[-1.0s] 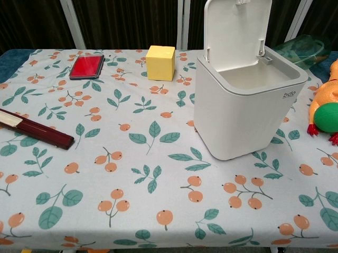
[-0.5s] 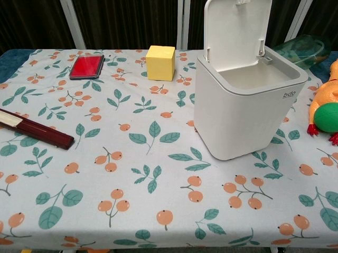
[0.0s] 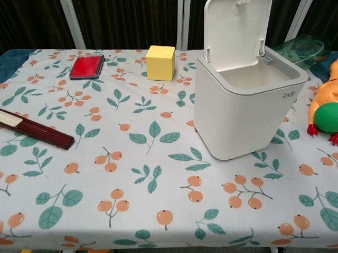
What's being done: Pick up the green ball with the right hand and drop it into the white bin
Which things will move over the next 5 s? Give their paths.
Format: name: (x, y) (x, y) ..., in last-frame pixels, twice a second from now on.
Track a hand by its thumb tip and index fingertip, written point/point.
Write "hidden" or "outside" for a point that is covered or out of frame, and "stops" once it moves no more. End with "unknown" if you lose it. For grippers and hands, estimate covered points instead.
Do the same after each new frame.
green ball: (332, 118) (332, 118) (332, 118) (332, 118) (332, 118) (332, 118) (330, 114) (329, 94) (332, 17) (296, 28) (238, 86)
right robot hand: outside outside (317, 84)/(312, 93) (318, 84)/(299, 98) (316, 82)/(298, 96) (317, 84)/(302, 101) (316, 77)/(312, 106) (316, 57)/(312, 87) outside (288, 5)/(273, 18) outside

